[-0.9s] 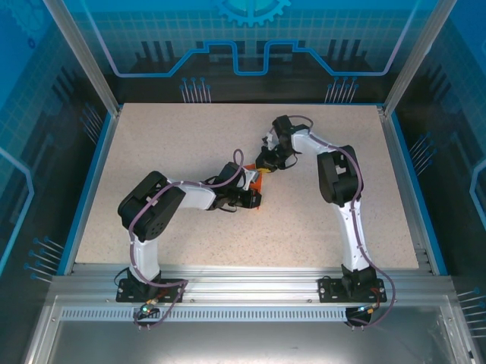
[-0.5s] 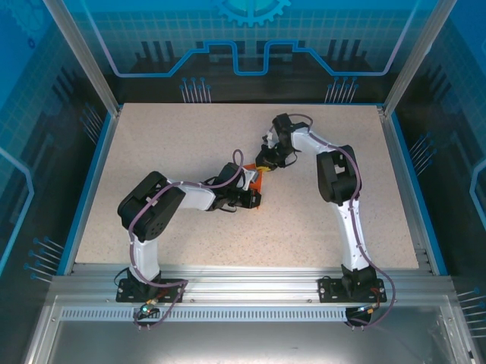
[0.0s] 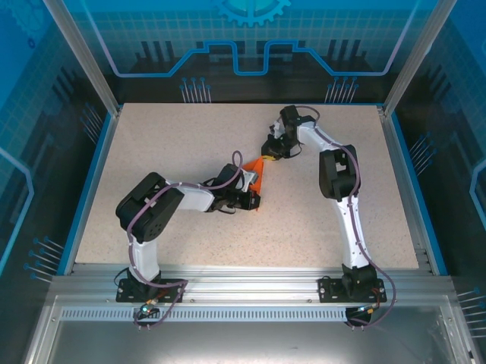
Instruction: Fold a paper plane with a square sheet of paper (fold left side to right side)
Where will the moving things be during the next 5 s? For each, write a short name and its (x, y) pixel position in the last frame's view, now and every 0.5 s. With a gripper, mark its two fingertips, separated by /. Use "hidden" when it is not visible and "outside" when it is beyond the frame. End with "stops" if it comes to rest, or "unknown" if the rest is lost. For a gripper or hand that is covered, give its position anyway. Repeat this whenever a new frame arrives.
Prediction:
orange paper plane: (254, 179) (254, 180) (255, 181) (254, 182) (253, 181) (266, 191) (273, 195) (272, 195) (270, 183) (269, 170) (268, 163)
robot's left gripper: (259, 203)/(260, 203) (258, 204)/(260, 204) (251, 188)/(261, 191) (218, 184)/(234, 186) (208, 184)/(226, 186) (201, 183)/(221, 184) (195, 182)/(222, 183) stops
robot's right gripper: (262, 157)/(264, 158) (273, 152)/(278, 154) (277, 169)/(288, 172) (256, 185)/(268, 185) (258, 182)/(258, 182) (275, 199)/(278, 200) (273, 190)/(285, 190) (268, 205)/(277, 204) (267, 183)/(267, 183) (265, 171)/(267, 171) (266, 167)/(276, 165)

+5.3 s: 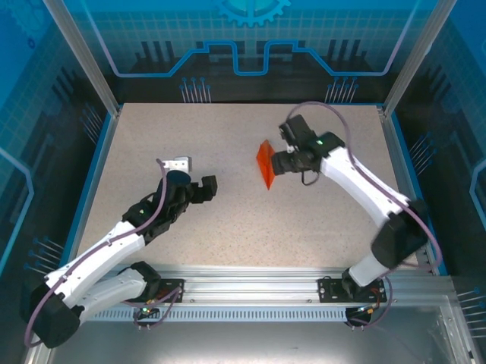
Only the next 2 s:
robot's left gripper: (182, 179)/(210, 178) (145, 177)/(174, 172) (153, 179)/(180, 176) (160, 174)/(185, 174) (158, 169)/(183, 169)
robot's right gripper: (279, 166)/(301, 162) (326, 185)/(353, 187) (318, 171)/(345, 169) (313, 172)/(338, 168) (312, 172)/(337, 168)

